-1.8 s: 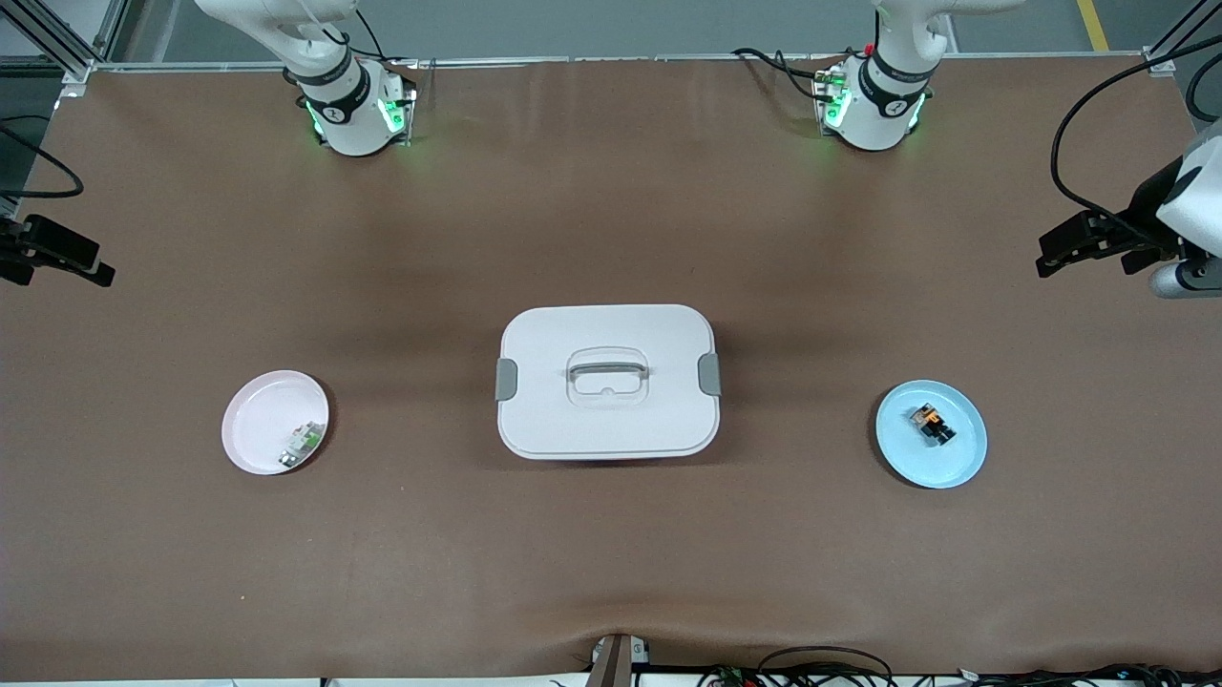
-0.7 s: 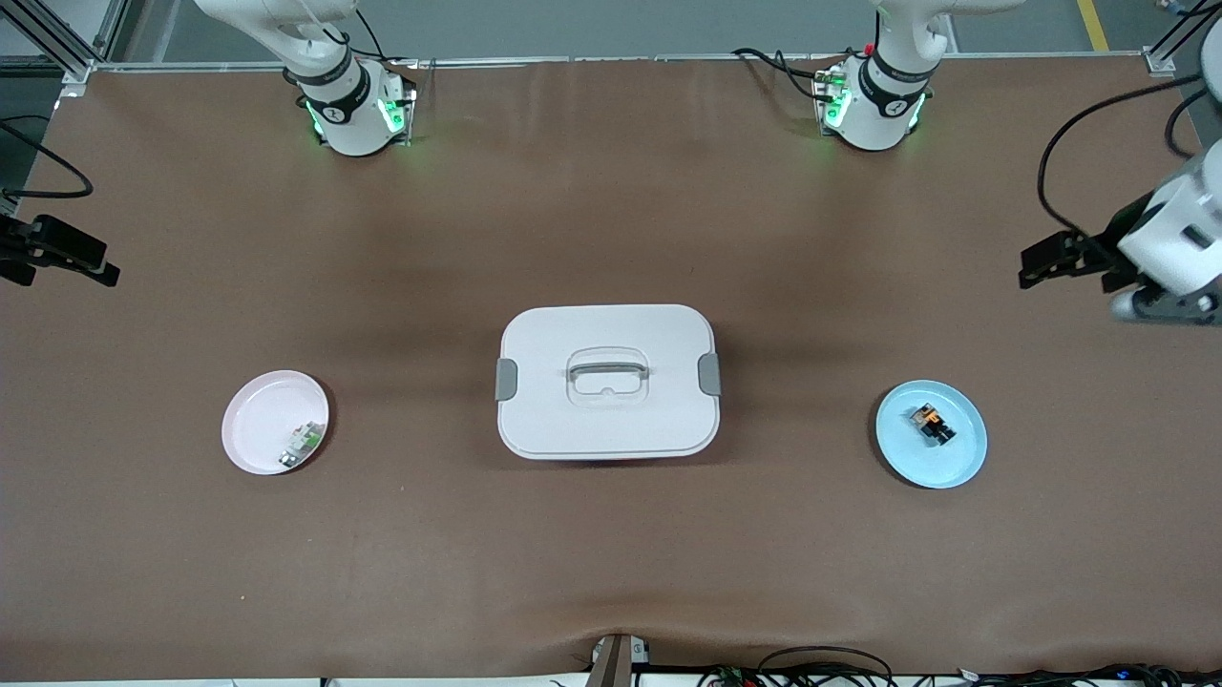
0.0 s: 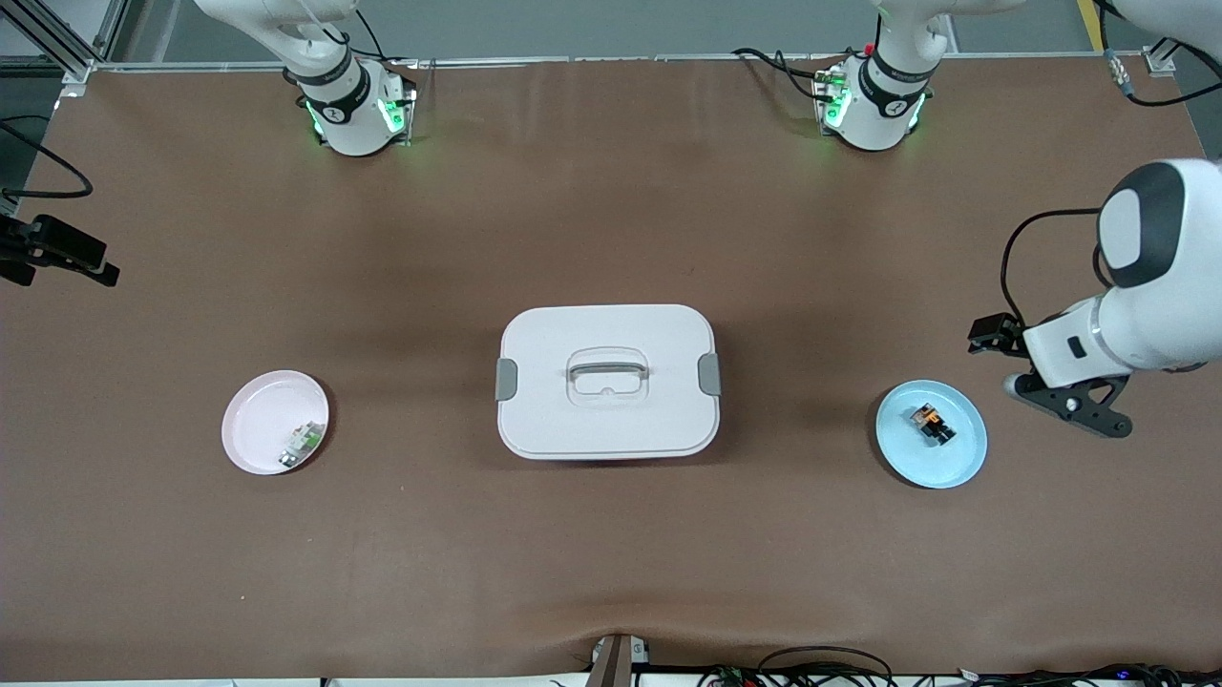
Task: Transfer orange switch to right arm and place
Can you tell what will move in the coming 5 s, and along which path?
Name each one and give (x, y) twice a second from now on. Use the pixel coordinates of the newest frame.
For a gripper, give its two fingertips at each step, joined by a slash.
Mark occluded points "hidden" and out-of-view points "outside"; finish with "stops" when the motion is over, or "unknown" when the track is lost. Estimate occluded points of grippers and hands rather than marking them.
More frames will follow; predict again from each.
orange and black switch: (934, 424) (934, 424) (934, 424) hidden hidden hidden hidden hidden hidden hidden (971, 411)
robot's left gripper: (975, 349)/(1036, 377) (959, 386)/(1011, 423) (940, 407)/(989, 444) (928, 416)/(973, 453) (921, 409)/(964, 444) (914, 405)/(956, 439) (914, 406)/(955, 440) (910, 405)/(952, 439) (913, 410)/(946, 437) (914, 412)/(947, 437) (945, 395)/(985, 416)

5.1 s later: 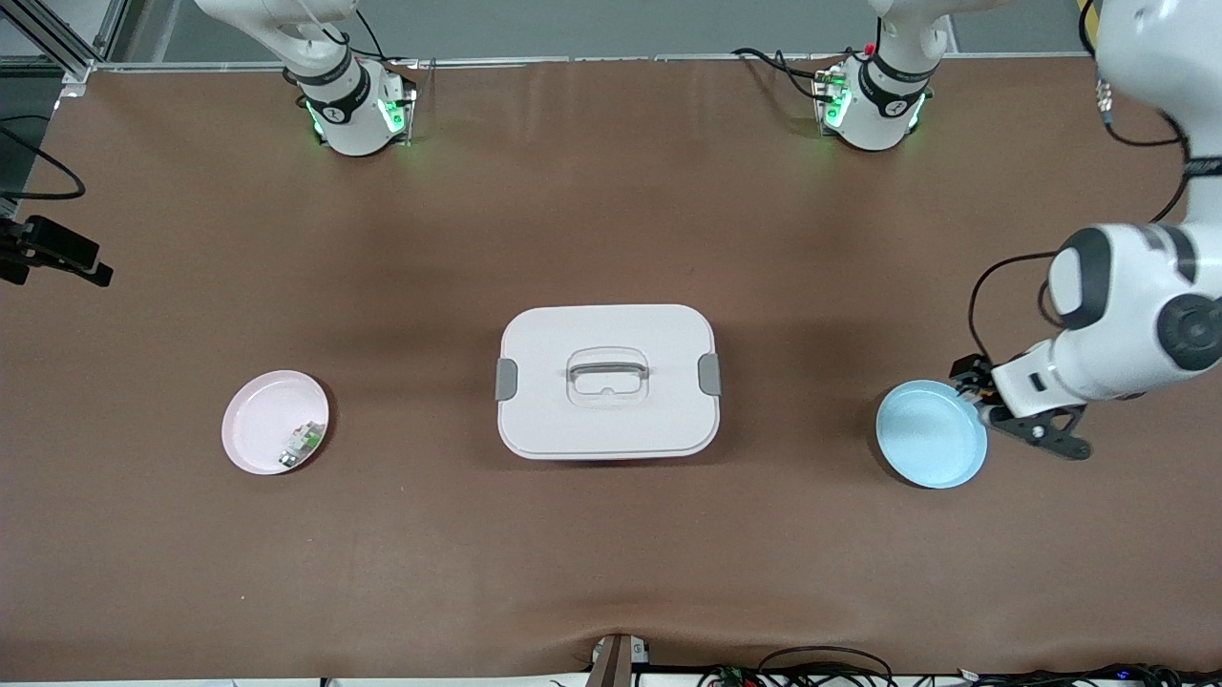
orange and black switch: (989, 406) (994, 380) (950, 372) (883, 362) (790, 344) (691, 325) (601, 308) (556, 301) (522, 285) (510, 277) (510, 277)
robot's left gripper: (959, 387)/(1003, 405) (982, 370)/(1033, 373) (953, 371)/(992, 358) (871, 358)/(905, 338) (779, 349)/(805, 318) (650, 321)/(669, 277) (593, 330)/(596, 277) (551, 320)/(547, 267) (516, 303)/(512, 253) (505, 293)/(503, 245) (506, 295)/(504, 247)
robot's right gripper: (29, 277)/(107, 279) (27, 270)/(106, 271) (9, 261)/(90, 263) outside/(51, 262) outside/(44, 267) (45, 289)/(103, 278) (190, 322)/(227, 300) (304, 321)/(336, 297) (373, 310)/(408, 290) (405, 297)/(442, 281) (464, 271)/(506, 258)

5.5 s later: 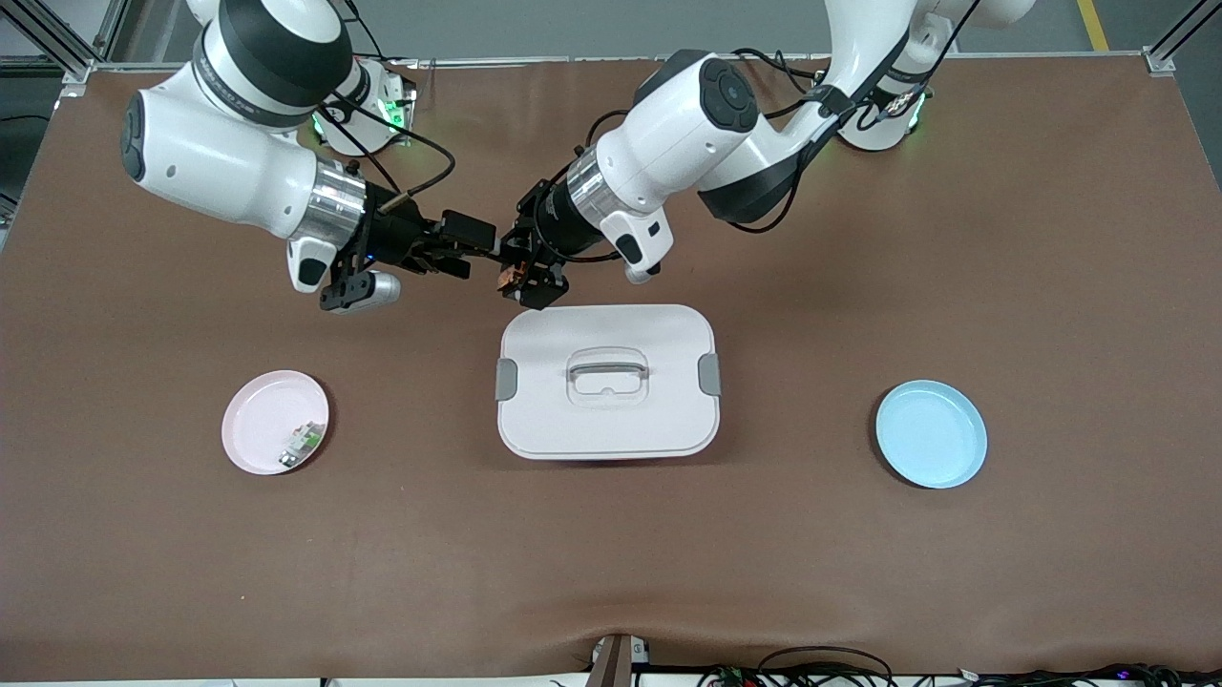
orange and black switch: (510, 277) (510, 277) (510, 277) (510, 277) (510, 277) (508, 278) (498, 282) (460, 298) (396, 323) (318, 353) (271, 377)
robot's left gripper: (506, 296)/(505, 247) (506, 296)/(505, 247) (507, 296)/(505, 248) (507, 296)/(506, 248) (506, 297)/(505, 249) (505, 297)/(505, 250) (507, 302)/(507, 242) (557, 331)/(551, 267) (617, 331)/(622, 268) (682, 329)/(707, 275) (772, 336)/(812, 293)
robot's right gripper: (471, 270)/(513, 257) (486, 272)/(529, 259) (490, 279)/(533, 267) (506, 280)/(540, 271) (517, 278)/(538, 272) (516, 278)/(537, 272) (510, 282)/(531, 277) (468, 294)/(491, 287) (383, 326)/(408, 313) (302, 353)/(325, 333) (257, 383)/(275, 360)

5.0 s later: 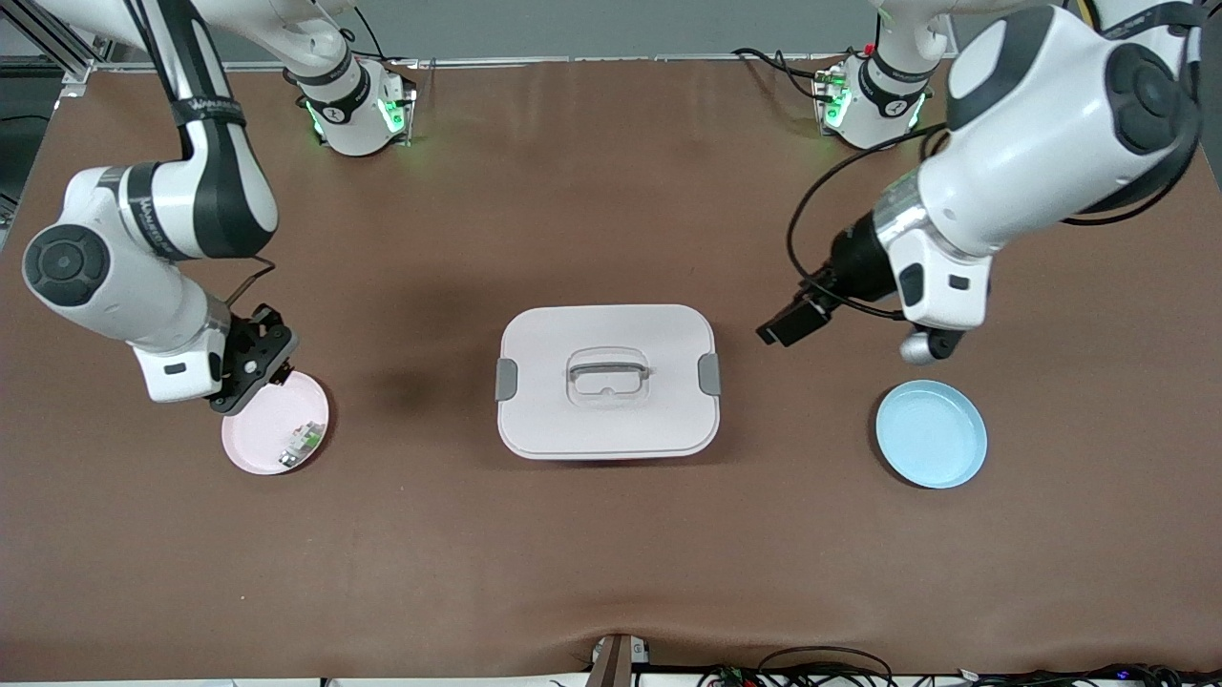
orange and black switch: (275, 376) (248, 397) (255, 416) (257, 421) hidden hidden hidden hidden (265, 424) stops
robot's left gripper: (765, 335)/(804, 292) (843, 326)/(905, 301) (951, 332)/(1019, 320) (1017, 298)/(1090, 294) (990, 279)/(1060, 274) (1005, 273)/(1074, 271) (1034, 280)/(1110, 279) (1040, 302)/(1120, 302) (1047, 299)/(1127, 298) (1045, 295)/(1125, 294) (1039, 288)/(1118, 287)
robot's right gripper: (260, 380)/(279, 358) (235, 410)/(251, 386) (242, 435)/(254, 411) (243, 440)/(255, 418) (249, 442)/(260, 420) (258, 440)/(269, 418) (258, 442)/(271, 415) (249, 449)/(271, 402) (235, 444)/(260, 395) (200, 441)/(231, 390) (163, 435)/(208, 387)

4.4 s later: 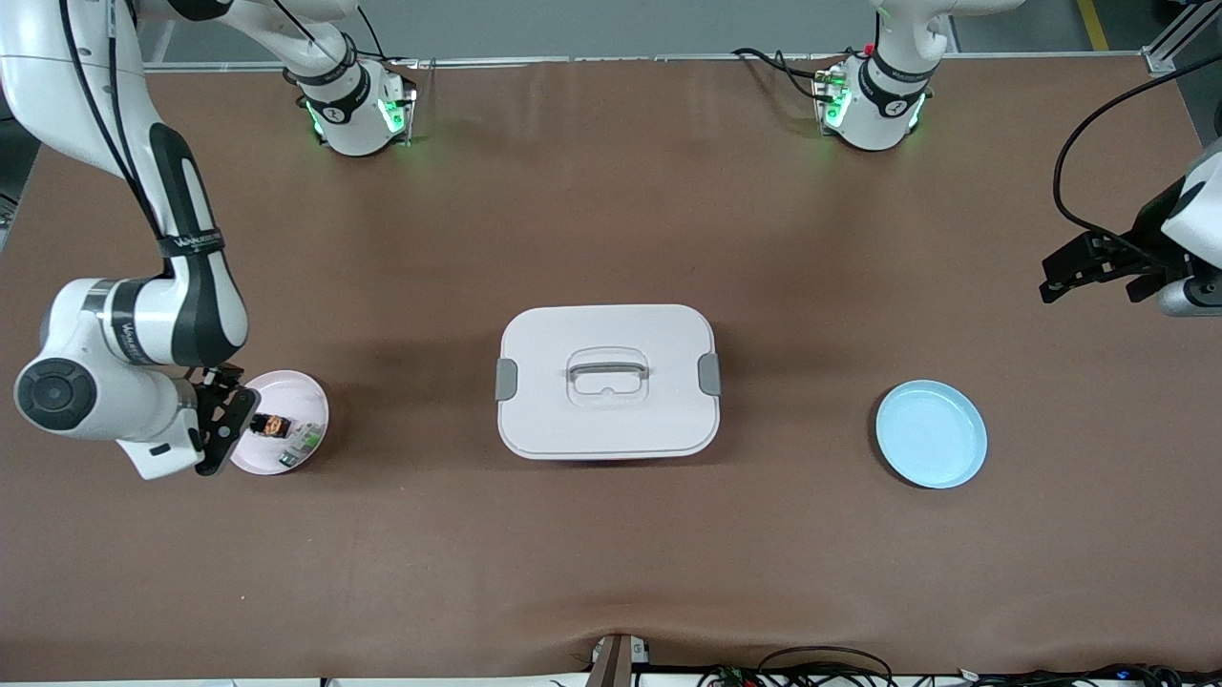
robot's left gripper: (1047, 297)/(1127, 296) (1039, 289)/(1118, 288) (1037, 282)/(1115, 281) (1036, 289)/(1114, 289) (1032, 284)/(1109, 283) (1032, 285)/(1109, 284) (1031, 285)/(1108, 284) (1031, 285)/(1108, 284) (1031, 284)/(1108, 284) (1023, 277)/(1098, 276) (1022, 276)/(1097, 276)
robot's right gripper: (210, 441)/(239, 390) (172, 436)/(214, 387) (135, 429)/(197, 390) (69, 401)/(144, 379) outside/(39, 350) outside/(54, 320) outside/(58, 280) outside/(69, 263) (2, 297)/(83, 266) (13, 287)/(94, 267) (10, 286)/(92, 269)

